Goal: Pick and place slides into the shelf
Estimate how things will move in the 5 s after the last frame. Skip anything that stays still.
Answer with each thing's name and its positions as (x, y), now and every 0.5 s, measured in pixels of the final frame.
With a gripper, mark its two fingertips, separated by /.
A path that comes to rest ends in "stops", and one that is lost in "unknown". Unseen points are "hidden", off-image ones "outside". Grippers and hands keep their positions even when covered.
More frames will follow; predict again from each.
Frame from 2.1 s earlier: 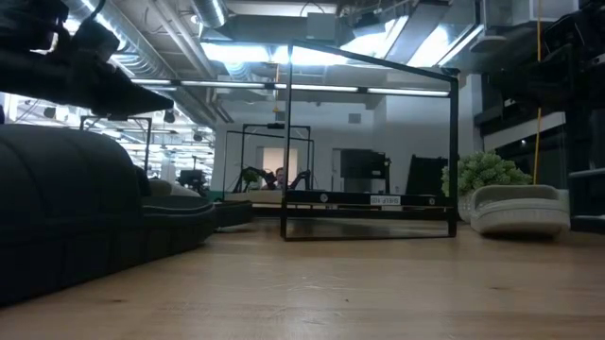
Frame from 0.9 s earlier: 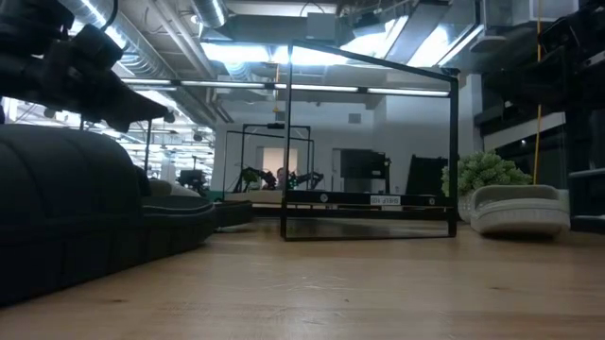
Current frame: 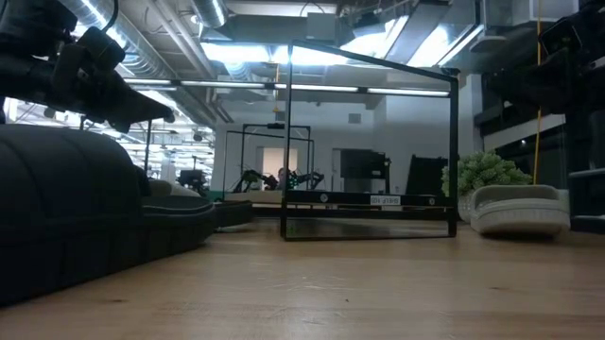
robot's left gripper: (170, 112)/(170, 112) (169, 90)/(169, 90) (169, 90)/(169, 90) (171, 68)/(171, 68) (172, 74)/(172, 74) (170, 70)/(170, 70) (154, 67)/(154, 67) (166, 63)/(166, 63) (153, 45)/(153, 45) (117, 14)/(117, 14) (49, 8)/(49, 8)
robot's right gripper: (492, 89)/(490, 90) (492, 59)/(490, 60) (488, 57)/(488, 57) (478, 65)/(478, 65) (476, 65)/(476, 65) (476, 65)/(476, 65) (479, 76)/(479, 76) (479, 76)/(479, 76) (480, 77)/(479, 77) (484, 88)/(484, 89) (487, 89)/(487, 90)

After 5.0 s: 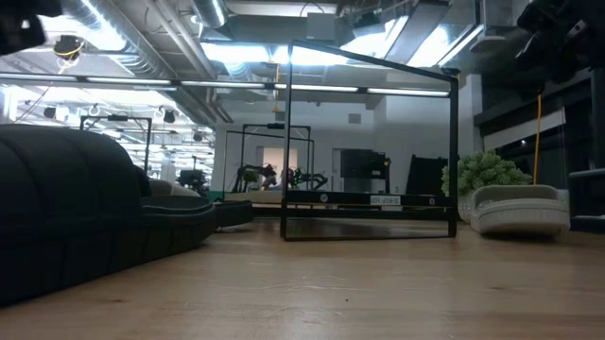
robot's left gripper: (49, 8)/(49, 8) (48, 70)/(48, 70) (59, 91)/(59, 91) (52, 99)/(52, 99) (52, 99)/(52, 99) (52, 100)/(52, 100) (52, 101)/(52, 100) (56, 108)/(62, 86) (55, 110)/(63, 82) (52, 161)/(73, 143) (63, 180)/(87, 164)
robot's right gripper: (487, 89)/(487, 90) (483, 76)/(483, 76) (469, 101)/(469, 101) (469, 108)/(469, 108) (469, 108)/(469, 108) (469, 108)/(469, 108) (469, 108)/(469, 108) (469, 107)/(469, 107) (469, 107)/(469, 107) (465, 109)/(465, 109) (465, 108)/(464, 108)

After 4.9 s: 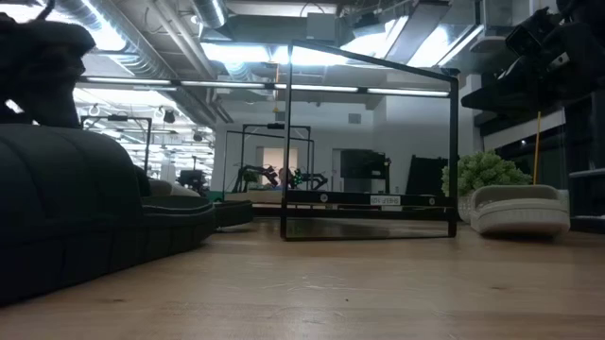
black slide sandal: (151, 206) (149, 206) (152, 205) (155, 203) (160, 203) (164, 192) (163, 142) (167, 95) (185, 76) (210, 97) (239, 107)
robot's left gripper: (59, 172)/(84, 156) (67, 198)/(92, 179) (73, 194)/(95, 175) (85, 188)/(105, 169) (103, 174)/(107, 170) (114, 163)/(114, 163) (131, 95)/(132, 95) (142, 25)/(142, 25) (168, 44)/(168, 44) (197, 59)/(197, 59) (224, 77)/(224, 77)

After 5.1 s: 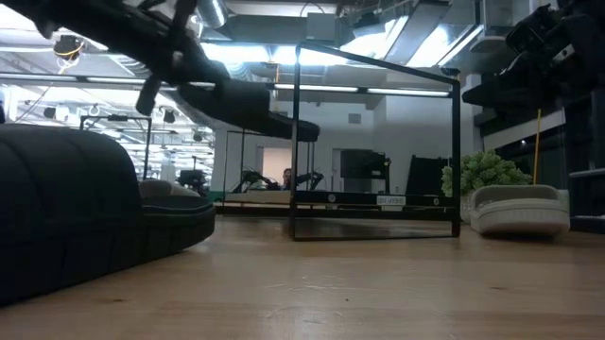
black slide sandal: (245, 109) (266, 132) (272, 152) (267, 164) (262, 168) (261, 170) (259, 172) (258, 175) stops
robot's left gripper: (228, 80)/(228, 80) (251, 101)/(251, 101) (263, 122)/(263, 122) (257, 143)/(257, 143) (252, 148)/(252, 148) (249, 151)/(249, 151) (248, 152)/(248, 152) (240, 161)/(245, 156) (239, 164)/(247, 156) (239, 169)/(247, 161) (230, 168)/(239, 162)
robot's right gripper: (466, 104)/(466, 104) (466, 104)/(466, 104) (468, 111)/(468, 111) (465, 101)/(465, 101) (465, 101)/(465, 101) (463, 93)/(463, 93) stops

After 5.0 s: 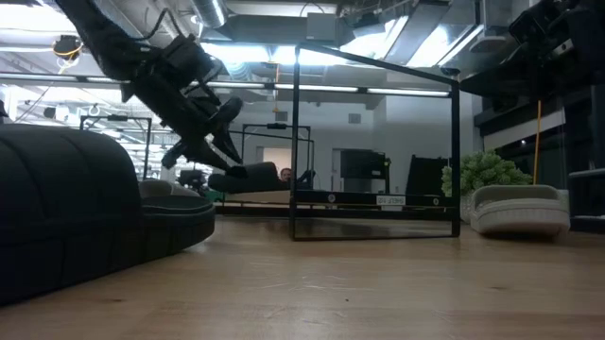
black slide sandal: (258, 178) (258, 178) (258, 178) (258, 178) (259, 178) (259, 178) (257, 178) (256, 178) (259, 177) (265, 176) (271, 175)
robot's left gripper: (230, 168)/(239, 162) (221, 152)/(229, 148) (223, 144)/(225, 143) (221, 170)/(218, 175) (222, 177)/(220, 182) (221, 178)/(219, 183) (217, 182)/(217, 184) (217, 182)/(217, 183) (220, 178)/(220, 178) (226, 173)/(226, 173) (234, 170)/(234, 170)

